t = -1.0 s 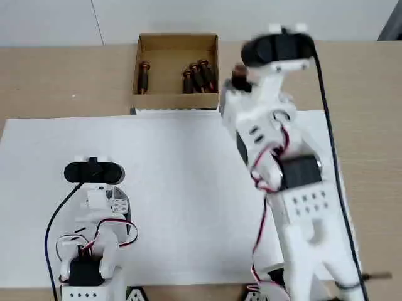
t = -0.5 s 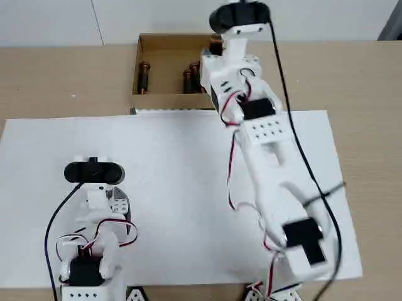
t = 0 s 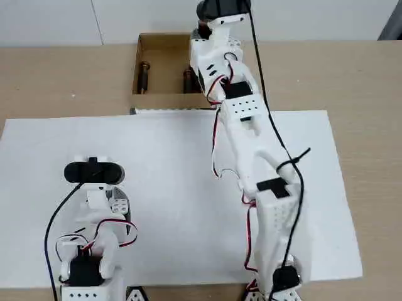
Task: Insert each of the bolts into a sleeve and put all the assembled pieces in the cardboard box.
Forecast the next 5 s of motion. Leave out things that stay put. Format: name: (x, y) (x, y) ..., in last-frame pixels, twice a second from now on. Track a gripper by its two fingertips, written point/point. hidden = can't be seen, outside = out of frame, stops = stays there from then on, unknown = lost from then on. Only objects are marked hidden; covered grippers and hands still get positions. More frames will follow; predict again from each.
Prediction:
copper bolt in black sleeve: (205, 34) hidden hidden hidden (186, 75) stops
right gripper: (196, 31)/(212, 31) (175, 63)/(188, 56) (182, 67)/(196, 58) (188, 70)/(203, 59) (194, 74)/(211, 60) (249, 93)/(269, 85) (268, 131)/(288, 124) (261, 155)/(278, 152) (261, 167)/(272, 167) (263, 173)/(271, 173) (264, 179)/(271, 179)

